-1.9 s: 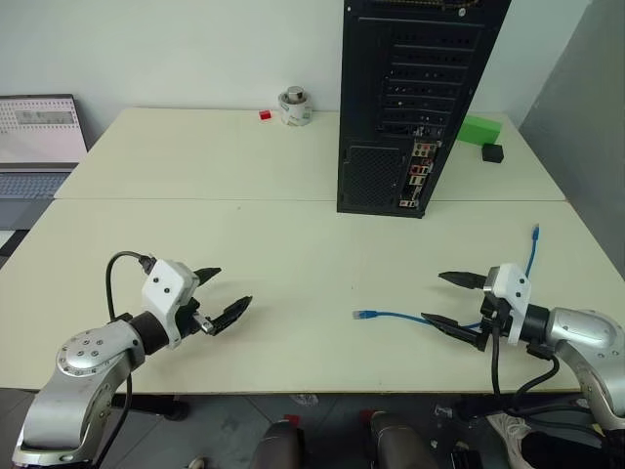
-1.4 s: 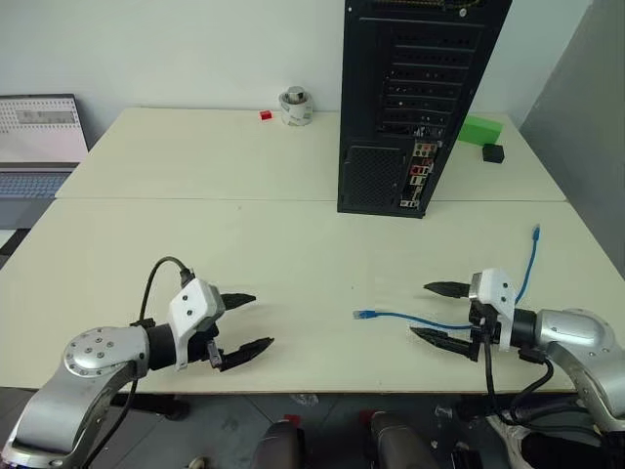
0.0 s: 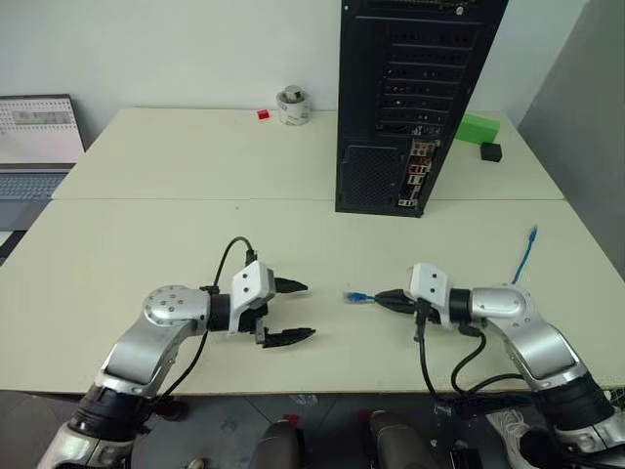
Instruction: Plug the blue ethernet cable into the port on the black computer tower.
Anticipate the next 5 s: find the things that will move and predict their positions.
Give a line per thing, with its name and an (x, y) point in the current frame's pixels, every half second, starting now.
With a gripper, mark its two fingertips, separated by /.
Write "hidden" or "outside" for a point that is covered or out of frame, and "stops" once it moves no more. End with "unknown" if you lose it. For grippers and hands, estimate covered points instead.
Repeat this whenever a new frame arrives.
blue ethernet cable: (454, 292) (445, 292) (437, 295) (437, 294) (436, 293) (436, 291) (433, 291) (430, 290) (431, 288) (449, 276) (465, 259)
left gripper: (309, 288)/(316, 330) (320, 290)/(324, 317) (330, 299)/(330, 307) (331, 291)/(330, 300) (332, 282)/(329, 293) (332, 273)/(329, 285) (331, 268)/(328, 281) (330, 263)/(326, 276) (326, 252)/(325, 271) (313, 217)/(329, 254) (321, 187)/(345, 213)
right gripper: (374, 296)/(374, 300) (363, 296)/(363, 300) (355, 300)/(355, 304) (353, 289)/(349, 299) (350, 274)/(343, 293) (347, 263)/(336, 288) (343, 264)/(335, 282) (339, 265)/(334, 275) (345, 257)/(342, 263) (381, 217)/(380, 222) (411, 182)/(411, 187)

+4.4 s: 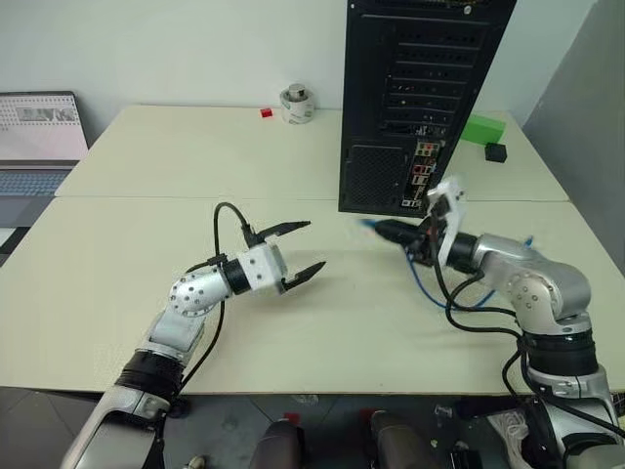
blue ethernet cable: (445, 279) (462, 263) (469, 257) (468, 258) (466, 258) (466, 257) (464, 256) (464, 256) (456, 254) (447, 252) (443, 251)
left gripper: (311, 223)/(326, 262) (319, 193)/(342, 221) (321, 179)/(348, 205) (320, 178)/(348, 205) (321, 179)/(348, 206) (321, 181)/(349, 207) (321, 181)/(349, 207) (322, 181)/(349, 208) (332, 189)/(360, 216) (337, 195)/(364, 224) (330, 185)/(356, 216)
right gripper: (375, 224)/(374, 229) (405, 189)/(405, 194) (419, 175)/(419, 180) (421, 175)/(421, 180) (421, 173)/(421, 178) (421, 171)/(421, 176) (420, 170)/(420, 175) (420, 169)/(420, 174) (413, 167)/(413, 172) (405, 166)/(405, 170) (402, 165)/(402, 169)

